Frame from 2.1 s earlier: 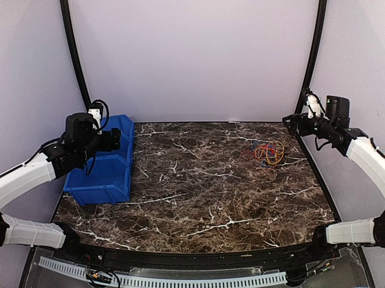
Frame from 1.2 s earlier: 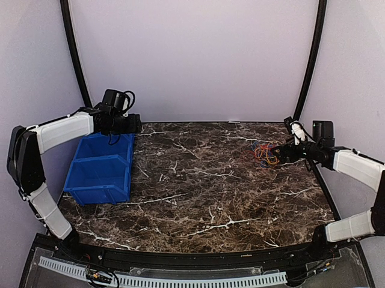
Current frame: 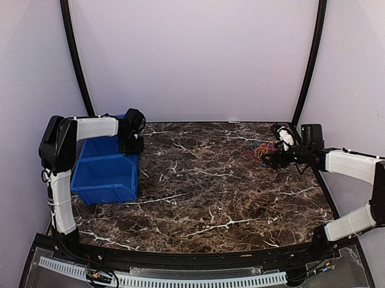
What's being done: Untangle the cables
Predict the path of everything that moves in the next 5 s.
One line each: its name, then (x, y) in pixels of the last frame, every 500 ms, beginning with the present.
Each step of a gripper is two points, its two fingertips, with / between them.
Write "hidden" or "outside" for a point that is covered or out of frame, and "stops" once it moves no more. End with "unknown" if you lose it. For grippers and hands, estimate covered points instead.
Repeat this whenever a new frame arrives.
blue three-compartment bin: (108, 161) (150, 158) (163, 152) (170, 148) stops
yellow cables: (271, 153) (271, 153) (271, 153) (271, 153) (264, 164) (247, 191) (235, 205) stops
red cables: (263, 152) (263, 152) (263, 152) (263, 152) (255, 163) (235, 190) (224, 205) stops
blue cable: (260, 151) (260, 151) (260, 151) (260, 151) (252, 162) (232, 190) (221, 208) (221, 208) (221, 208) (221, 206) (220, 199)
blue cable: (265, 154) (265, 154) (265, 154) (265, 154) (257, 165) (239, 193) (229, 208) stops
blue cable: (266, 155) (266, 155) (266, 155) (266, 155) (259, 167) (241, 197) (232, 212) stops
robot's left gripper: (135, 154)/(139, 153) (175, 166)/(177, 167) (181, 164)/(183, 168) (177, 155)/(186, 166) (173, 160)/(187, 169) (163, 166)/(177, 172) (179, 181)/(187, 189) (204, 189)/(208, 197) (216, 196)/(217, 203) (216, 201)/(216, 201) (215, 179)/(215, 180)
robot's right gripper: (261, 157)/(275, 146) (262, 157)/(275, 146) (265, 154)/(280, 142) (268, 137)/(284, 131) (257, 152)/(268, 149) (228, 196)/(232, 187) (238, 182)/(240, 169) (241, 193)/(241, 182) (241, 193)/(241, 182) (241, 194)/(240, 183) (230, 186)/(227, 170)

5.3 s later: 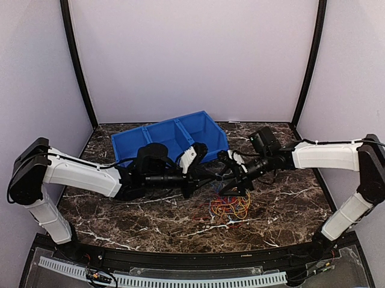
yellow cables: (232, 205) (224, 204) (220, 203) (220, 203) (220, 202) (221, 201) stops
red cables: (221, 208) (217, 206) (214, 204) stops
blue cable: (220, 196) (210, 185) (186, 150) (163, 128) (72, 91) (123, 117) (152, 147) (147, 131) (136, 110) (126, 110) (113, 109)
robot's left gripper: (215, 177)/(215, 178) (196, 160)/(196, 160) (155, 97)/(156, 97) (113, 61)/(113, 61) (79, 40)/(79, 40) (107, 75)/(108, 75) (144, 110)/(145, 110) (139, 86)/(140, 86) (122, 49)/(122, 49) (117, 56)/(118, 56) (102, 48)/(102, 48)
robot's right gripper: (220, 194)/(218, 180) (217, 202)/(217, 197) (215, 199)/(215, 197) (214, 198)/(214, 196) (214, 199)/(215, 193) (218, 182)/(219, 160) (250, 167)/(256, 149) (248, 172)/(254, 157) (248, 173)/(254, 157) (248, 175)/(254, 160) (248, 176)/(253, 160)

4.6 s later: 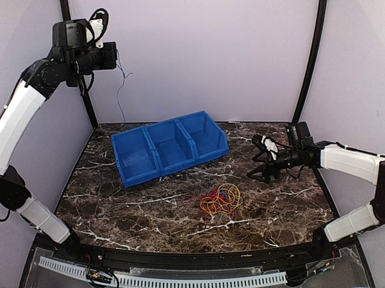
blue cable: (125, 109) (115, 112) (125, 134) (132, 154) (134, 158) stops
robot's left gripper: (115, 51)/(115, 51) (103, 52)/(103, 52) (114, 83)/(115, 83) (128, 123)/(128, 123) (133, 138)/(133, 138) (132, 143)/(140, 143) (117, 115)/(130, 114) (145, 116)/(156, 121) (180, 139)/(188, 149) (170, 181)/(178, 188) (178, 183)/(184, 186)
robot's right gripper: (248, 175)/(254, 160) (248, 176)/(253, 160) (248, 179)/(253, 164) (248, 181)/(252, 167) (248, 182)/(253, 167) (248, 182)/(253, 168) (248, 177)/(253, 163) (250, 151)/(255, 135) (245, 171)/(248, 155) (228, 195)/(228, 181) (228, 171)/(230, 162)

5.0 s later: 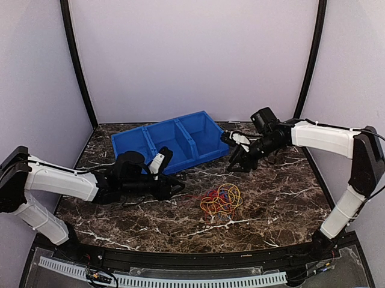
yellow cables: (222, 200) (222, 202) (221, 209) (221, 209) (221, 209) (221, 209) (221, 209) (224, 207) stops
blue cable: (224, 202) (224, 202) (221, 200) (220, 200) (220, 200) (220, 200) (219, 199) stops
blue cable: (225, 209) (225, 209) (223, 206) (223, 206) (223, 206) (223, 206) (223, 206) (223, 202) stops
robot's left gripper: (178, 183)/(184, 186) (194, 191)/(200, 195) (195, 191)/(202, 195) (200, 186)/(207, 188) (205, 191)/(210, 192) (208, 194)/(211, 195) (210, 195)/(210, 195) (213, 180)/(214, 181) (210, 182)/(211, 182) (208, 187)/(210, 187) (209, 184)/(212, 185)
robot's right gripper: (228, 171)/(230, 162) (229, 194)/(230, 187) (234, 202)/(234, 191) (233, 201)/(231, 185) (231, 206)/(228, 190) (231, 207)/(228, 192) (230, 207)/(228, 191) (219, 190)/(220, 173) (215, 189)/(215, 188) (217, 191)/(217, 191) (217, 191)/(217, 191)

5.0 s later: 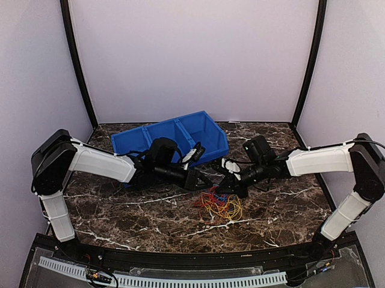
blue cable: (220, 196) (220, 197) (214, 184) (193, 154) (123, 96) (129, 112) (120, 122) (121, 134) (130, 149) (133, 157) (134, 158)
robot's left gripper: (208, 184)/(212, 186) (212, 187)/(212, 187) (206, 172)/(206, 172) (170, 121)/(171, 121) (79, 32)/(79, 31) (93, 51)/(94, 51) (108, 67)/(109, 67) (114, 82)/(114, 82) (123, 115)/(123, 115) (130, 135)/(131, 134) (130, 126)/(130, 126)
robot's right gripper: (217, 191)/(217, 191) (217, 192)/(217, 190) (216, 199)/(217, 194) (214, 199)/(215, 196) (214, 198)/(215, 196) (216, 197)/(217, 187) (234, 162)/(240, 144) (244, 172)/(252, 157) (243, 175)/(250, 160) (243, 177)/(249, 161) (243, 178)/(249, 163)

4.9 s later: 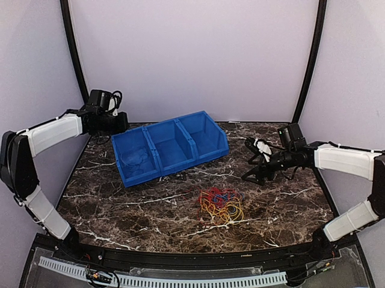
blue cable: (227, 199) (227, 199) (227, 199) (227, 199) (227, 199) (227, 199) (227, 199) (227, 199) (227, 199) (230, 182) (229, 175)
robot's left gripper: (129, 126)/(130, 126) (132, 142)/(134, 141) (126, 136)/(134, 134) (142, 143)/(149, 144) (172, 179)/(179, 183) (181, 183)/(188, 189) (184, 181)/(191, 187) (190, 184)/(196, 189) (192, 186)/(199, 191) (194, 183)/(201, 189) (211, 158)/(219, 167)
robot's right gripper: (243, 178)/(249, 163) (242, 179)/(248, 164) (242, 180)/(248, 165) (244, 183)/(248, 171) (243, 193)/(245, 186) (239, 198)/(241, 193) (240, 194)/(240, 194) (240, 191)/(242, 185) (238, 197)/(240, 194) (243, 172)/(243, 172) (235, 155)/(235, 155)

